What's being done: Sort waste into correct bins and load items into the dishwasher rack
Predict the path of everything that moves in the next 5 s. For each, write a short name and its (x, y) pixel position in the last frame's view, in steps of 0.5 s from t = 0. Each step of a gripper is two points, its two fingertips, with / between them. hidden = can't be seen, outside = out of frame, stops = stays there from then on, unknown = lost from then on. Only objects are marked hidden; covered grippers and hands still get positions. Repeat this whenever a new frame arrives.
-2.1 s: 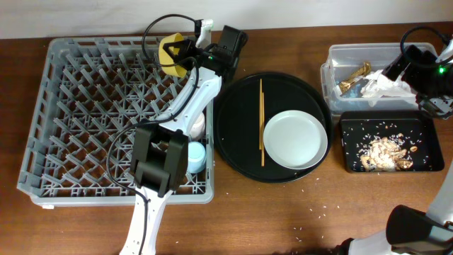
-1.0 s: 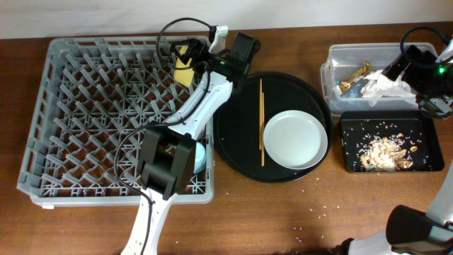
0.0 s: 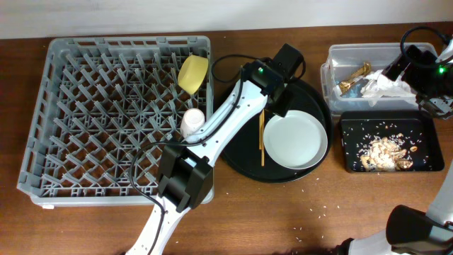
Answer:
light grey plate: (295, 140) (297, 137) (298, 135) (226, 76) (183, 41) hidden (151, 58) (156, 63) stops
wooden chopstick: (260, 114) (253, 114) (246, 114) stops
wooden chopstick: (263, 130) (254, 127) (246, 125) stops
robot's left gripper: (262, 96)/(284, 106) (266, 115)/(281, 124) (274, 120)/(274, 120) (216, 57)/(216, 57) (156, 36)/(156, 36) (113, 29)/(113, 29) (128, 43)/(128, 43) (142, 47)/(155, 49) (223, 67)/(239, 74) (237, 103)/(250, 108) (238, 108)/(249, 113)

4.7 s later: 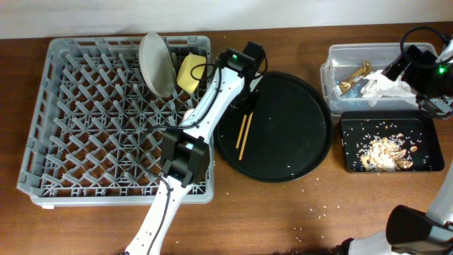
wooden chopstick: (246, 114) (240, 113) (243, 100) (192, 98) (163, 117) (159, 134) (159, 138) stops
wooden chopstick: (248, 125) (248, 125) (248, 125) (248, 125) (248, 125) (248, 125) (249, 125) (254, 126) (240, 98) (267, 87) (269, 89)
robot's left gripper: (237, 107)/(250, 113) (243, 110)/(245, 111) (248, 95)/(248, 95) (201, 56)/(201, 56) (161, 108)/(161, 108) (153, 119)/(173, 121) (239, 113)/(254, 122) (251, 131)/(257, 133) (254, 93)/(254, 93) (240, 70)/(264, 79) (259, 74)/(281, 76)

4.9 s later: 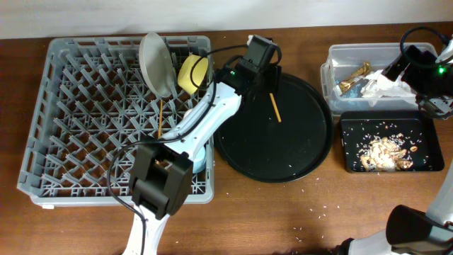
wooden chopstick: (270, 89) (266, 90) (262, 90) (255, 87) (222, 79) (182, 102) (162, 124) (160, 138) (160, 145) stops
robot's left gripper: (255, 75)/(278, 76) (255, 91)/(275, 94) (257, 95)/(264, 95) (253, 92)/(254, 92) (233, 78)/(233, 78) (161, 110)/(162, 110) (164, 132)/(164, 132) (160, 138)/(163, 138) (152, 133)/(169, 134) (157, 96)/(195, 95) (157, 96)/(195, 96)
robot's right gripper: (384, 72)/(417, 99) (384, 72)/(417, 99) (384, 72)/(417, 99) (384, 72)/(417, 99) (384, 72)/(417, 99) (384, 72)/(417, 99) (384, 72)/(417, 99) (384, 72)/(417, 99) (384, 72)/(417, 99) (384, 72)/(417, 99) (359, 72)/(398, 92)

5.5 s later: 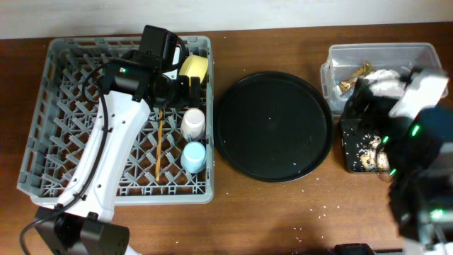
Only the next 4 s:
robot's left gripper: (157, 96)/(195, 96) (158, 96)/(195, 95) (158, 96)/(195, 96) (158, 96)/(195, 95) (121, 72)/(167, 72) (99, 148)/(140, 144) (108, 164)/(148, 162) stops
robot's right gripper: (358, 80)/(404, 88) (333, 142)/(370, 147) (325, 152)/(360, 154) stops

